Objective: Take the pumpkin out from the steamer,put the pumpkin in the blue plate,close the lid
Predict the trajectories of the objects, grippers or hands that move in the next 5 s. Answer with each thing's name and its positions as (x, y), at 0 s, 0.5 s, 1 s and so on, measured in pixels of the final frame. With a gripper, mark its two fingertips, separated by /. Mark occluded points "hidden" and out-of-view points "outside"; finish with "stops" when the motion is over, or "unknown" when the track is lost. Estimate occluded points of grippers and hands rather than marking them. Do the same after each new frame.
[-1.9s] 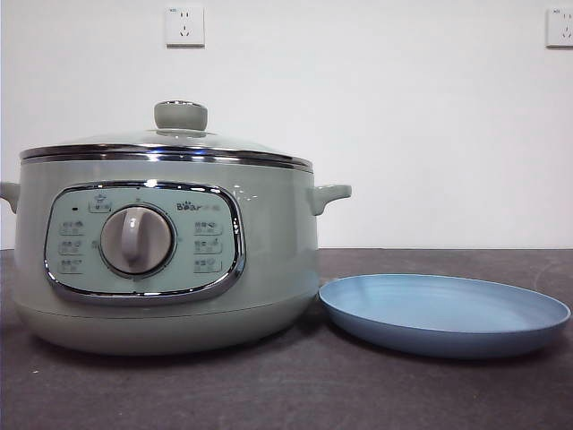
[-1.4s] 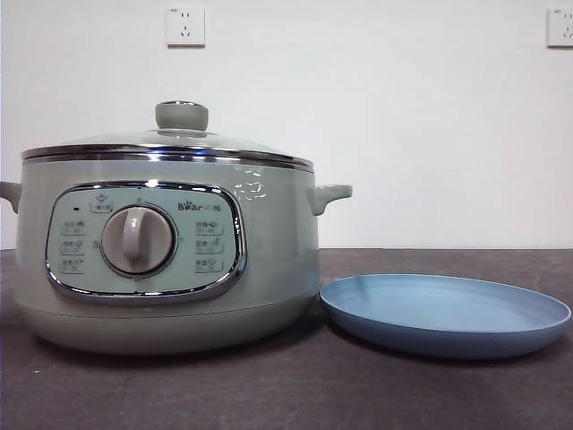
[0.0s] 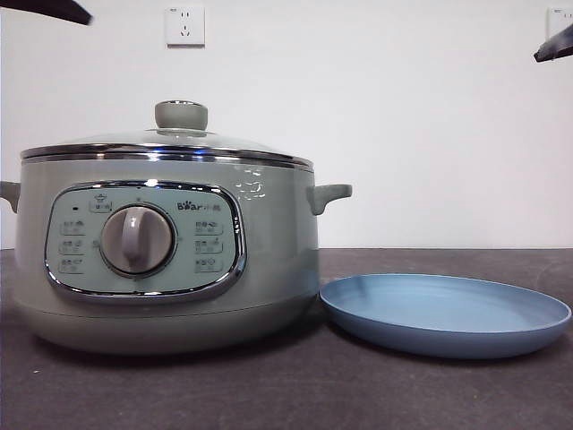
glass steamer lid with knob: (169, 142) (169, 142) (169, 142) (164, 129) (125, 56) hidden hidden (9, 0) (4, 0) (4, 0) hidden
left gripper: (90, 21)/(131, 0) (150, 89)/(199, 62) (166, 124)/(213, 111) (161, 113)/(201, 105) (112, 31)/(153, 22) outside outside outside outside outside outside
right gripper: (482, 0)/(536, 58) (483, 1)/(538, 62) (483, 2)/(540, 64) (483, 2)/(539, 64) (475, 0)/(530, 60) (370, 0)/(430, 66) (251, 5)/(318, 77) (139, 131)/(221, 151) (153, 216)/(227, 219) (253, 153)/(322, 144) (397, 129)/(478, 110)

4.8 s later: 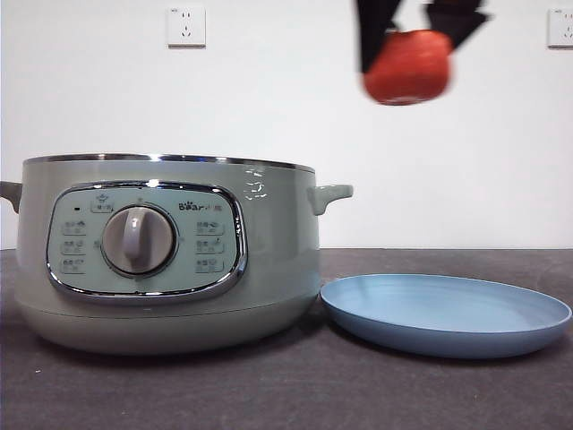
glass steamer lid with knob: hidden (45, 0) (43, 0) (44, 0) (66, 16) (133, 80) (162, 125) (169, 133) (172, 142) stops
orange toy pumpkin: (407, 66) (486, 186) (431, 255) (436, 289) (441, 290) stops
left gripper: outside outside outside outside outside (141, 69)/(184, 63) (160, 111)/(201, 105) (168, 123)/(208, 116) (171, 129)/(213, 121) (168, 126)/(221, 110) outside
right gripper: (365, 71)/(441, 56) (433, 199)/(520, 175) (383, 260)/(464, 243) (384, 293)/(468, 273) (387, 243)/(479, 236) (423, 70)/(511, 90) (470, 14)/(560, 37) (481, 10)/(571, 31) (481, 10)/(571, 31) (481, 10)/(571, 31) outside

